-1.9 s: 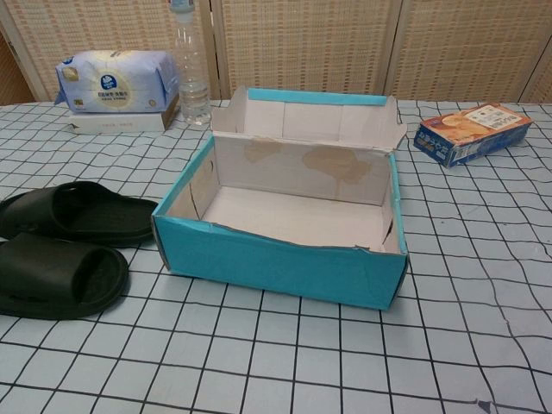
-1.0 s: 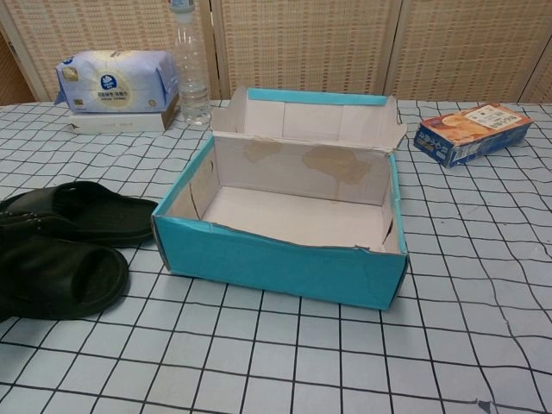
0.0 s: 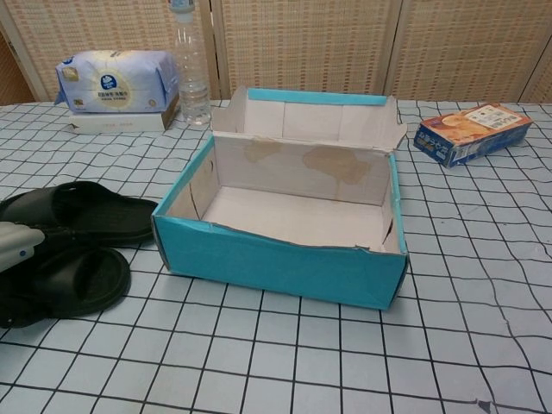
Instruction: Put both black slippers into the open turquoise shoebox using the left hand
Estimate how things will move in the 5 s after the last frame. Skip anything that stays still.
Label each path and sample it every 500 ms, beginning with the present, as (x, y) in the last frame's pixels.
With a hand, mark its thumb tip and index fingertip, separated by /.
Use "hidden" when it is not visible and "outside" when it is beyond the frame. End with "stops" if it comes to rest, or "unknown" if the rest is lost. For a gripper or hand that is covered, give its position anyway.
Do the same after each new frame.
black slipper: (53, 279) (41, 277) (21, 213) (60, 172) (219, 155) (317, 166) (300, 195) (298, 185) (298, 166) (286, 159) (260, 174)
black slipper: (78, 214) (78, 214) (78, 214) (78, 214) (78, 214) (78, 214) (65, 216) (65, 216) (65, 214) (61, 211) (48, 208)
open turquoise shoebox: (285, 205) (285, 205) (285, 205) (285, 205) (285, 205) (285, 205) (261, 199) (261, 198) (261, 195) (256, 186) (235, 177)
left robot hand: (47, 312)/(90, 237) (33, 306)/(66, 236) (9, 244)/(37, 181) (53, 203)/(97, 141) (207, 187)/(271, 128) (313, 186)/(372, 144) (309, 207)/(347, 172) (304, 196)/(342, 159) (298, 181)/(336, 137) (282, 177)/(323, 133) (264, 194)/(304, 154)

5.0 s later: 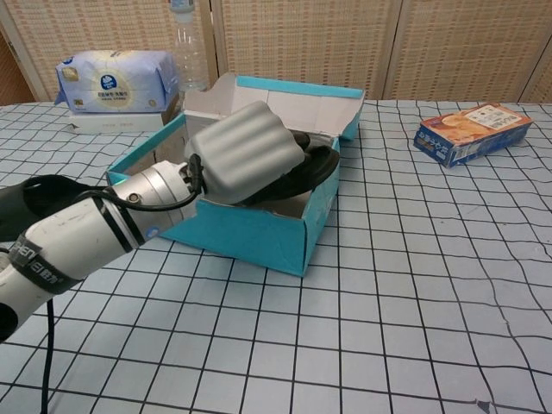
black slipper: (260, 174) (250, 176) (239, 181) (250, 183) stops
black slipper: (48, 208) (43, 207) (41, 207) (41, 207) (41, 207) (41, 207) (41, 207) (40, 206) (39, 201) (32, 195) (28, 165)
open turquoise shoebox: (235, 177) (229, 173) (224, 170) (234, 174) stops
left robot hand: (264, 194)/(304, 154) (260, 197)/(301, 164) (255, 206)/(295, 176) (262, 199)/(323, 156) (273, 177)/(330, 124) (204, 155)/(246, 86) (60, 198)/(94, 137) (30, 211)/(64, 169) (12, 217)/(49, 180) (2, 217)/(27, 179) (0, 194)/(16, 148)

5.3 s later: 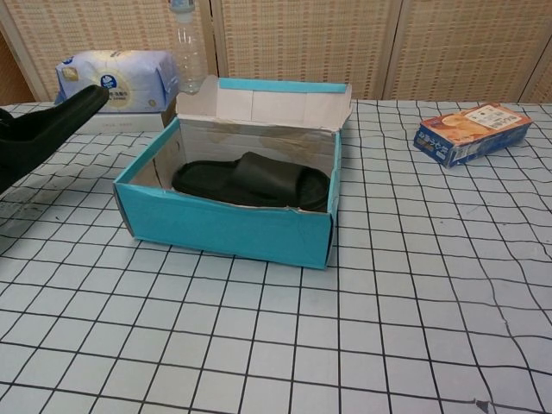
black slipper: (26, 144) (76, 79) (224, 116) (254, 135) (243, 153) (233, 176) (220, 187) (231, 171) (232, 159) (238, 180) (243, 192)
left robot hand: (0, 177)/(14, 125) (19, 121)/(59, 47) (162, 142)/(215, 82) (191, 154)/(249, 103) (188, 173)/(241, 123) (183, 198)/(230, 148) (172, 211)/(218, 166) (182, 197)/(229, 145) (179, 189)/(233, 133) (183, 186)/(238, 136) (202, 167)/(252, 114)

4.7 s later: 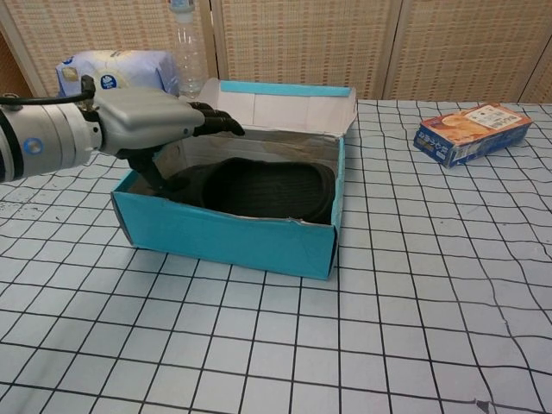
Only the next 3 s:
black slipper: (243, 192) (243, 192) (243, 192) (243, 194) (237, 200) (225, 209) (227, 208)
left robot hand: (187, 181)/(243, 134) (216, 168)/(267, 112) (253, 196)/(318, 133) (266, 214)/(334, 149) (264, 239)/(321, 190) (259, 252)/(316, 204) (273, 230)/(333, 173)

